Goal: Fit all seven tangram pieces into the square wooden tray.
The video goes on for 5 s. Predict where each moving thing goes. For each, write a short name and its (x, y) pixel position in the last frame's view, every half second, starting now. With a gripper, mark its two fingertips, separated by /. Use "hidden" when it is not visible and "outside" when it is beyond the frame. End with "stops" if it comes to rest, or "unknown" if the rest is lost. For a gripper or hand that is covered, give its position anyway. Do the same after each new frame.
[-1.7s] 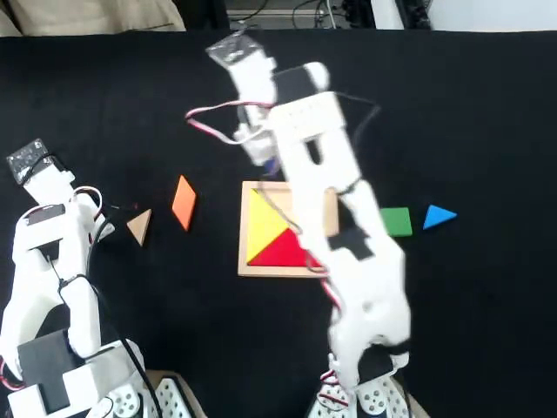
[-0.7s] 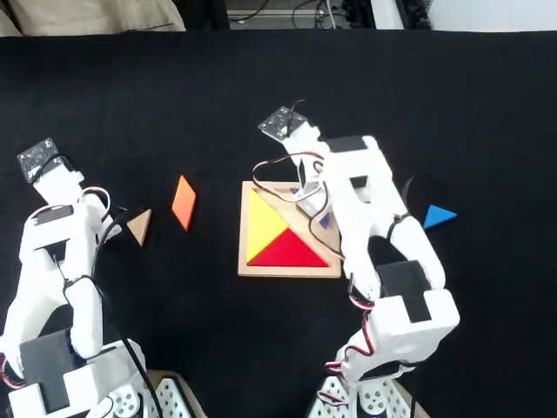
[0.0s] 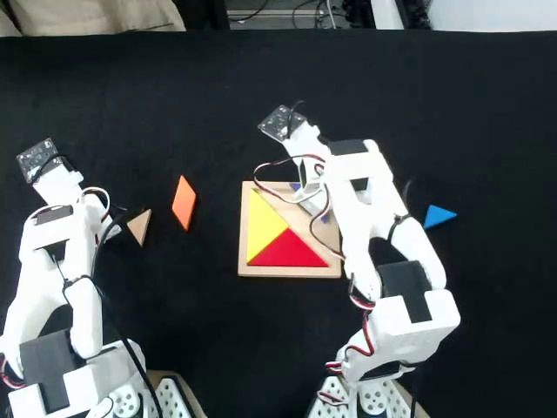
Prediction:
left gripper: (99, 239)/(110, 233) (99, 239)/(110, 233) (99, 239)/(110, 233) (99, 239)/(110, 233) (99, 239)/(110, 233) (94, 240)/(104, 233) (86, 241)/(95, 233) stops
right gripper: (307, 205)/(328, 189) (304, 205)/(326, 190) (301, 206)/(323, 192) (303, 207)/(325, 193) (304, 205)/(329, 191) (264, 205)/(289, 190) (197, 208)/(222, 191) (172, 213)/(195, 195) (174, 211)/(196, 196) stops

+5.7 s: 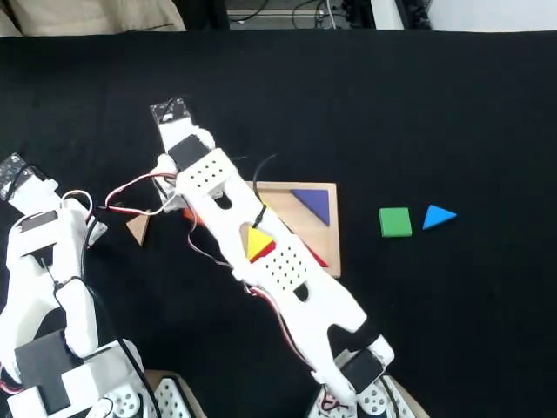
orange parallelogram: (189, 205) (203, 172) (271, 173) (320, 212) (329, 236) (327, 237) (326, 238) (325, 239) (323, 239) stops
right gripper: (177, 206)/(199, 199) (189, 174)/(213, 167) (258, 173)/(283, 169) (306, 211)/(332, 207) (316, 235)/(339, 232) (315, 236)/(339, 233) (314, 236)/(338, 233) (311, 239)/(337, 235) (308, 237)/(335, 233) (305, 236)/(333, 230) (303, 235)/(332, 228)

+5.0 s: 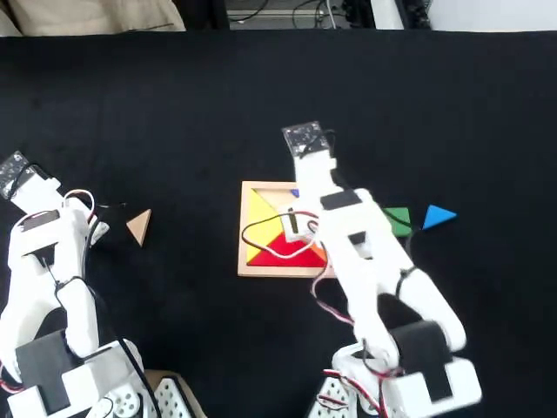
left gripper: (88, 239)/(97, 232) (102, 228)/(122, 215) (116, 220)/(147, 203) (119, 222)/(156, 205) (120, 228)/(155, 216) (123, 229)/(154, 218) (126, 228)/(151, 220) (124, 225)/(150, 216) (116, 219)/(152, 202) (115, 237)/(151, 221) (116, 236)/(151, 218)
right gripper: (303, 235)/(332, 228) (305, 233)/(337, 227) (310, 239)/(344, 231) (312, 243)/(346, 234) stops

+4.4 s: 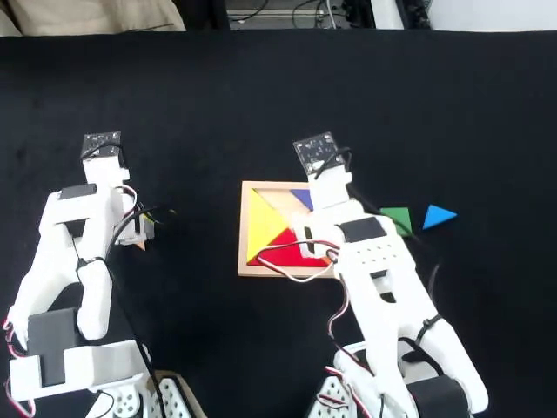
small tan triangle: (137, 233) (137, 233) (137, 233) (139, 233) (141, 233) hidden (299, 227) (301, 228) (305, 230) stops
left gripper: (115, 237)/(151, 222) (116, 236)/(151, 218) (117, 234)/(151, 217) (122, 233)/(151, 219) (155, 228)/(179, 218) (230, 223)/(252, 215) (284, 225)/(308, 217) (286, 227)/(310, 218) (291, 230)/(317, 221) (294, 227)/(322, 219) (284, 214)/(306, 209)
right gripper: (312, 244)/(346, 234) (312, 244)/(346, 234) (312, 244)/(346, 234) (319, 241)/(352, 233) (347, 234)/(380, 231) (388, 223)/(422, 230) (392, 220)/(424, 229) (391, 213)/(422, 223) stops

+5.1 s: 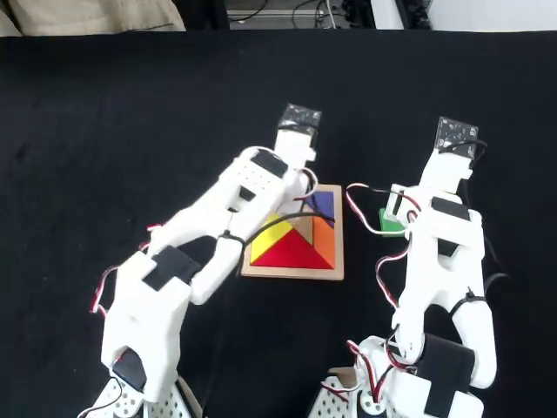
green square: (395, 222) (395, 222) (395, 222) (395, 222) (394, 222) (392, 223) (390, 223) (386, 223) (380, 222) hidden hidden
left gripper: (282, 212)/(303, 207) (300, 223)/(315, 221) (258, 192)/(272, 190) (151, 233)/(168, 226) (151, 237)/(168, 227) (150, 241)/(168, 229) stops
right gripper: (391, 213)/(422, 223) (391, 213)/(422, 223) (391, 213)/(422, 223) (378, 215)/(412, 219) (375, 217)/(410, 219) (371, 218)/(408, 219) (369, 220)/(406, 219) (367, 221)/(402, 219) (364, 221)/(396, 219) (336, 220)/(366, 214) (302, 220)/(330, 208)

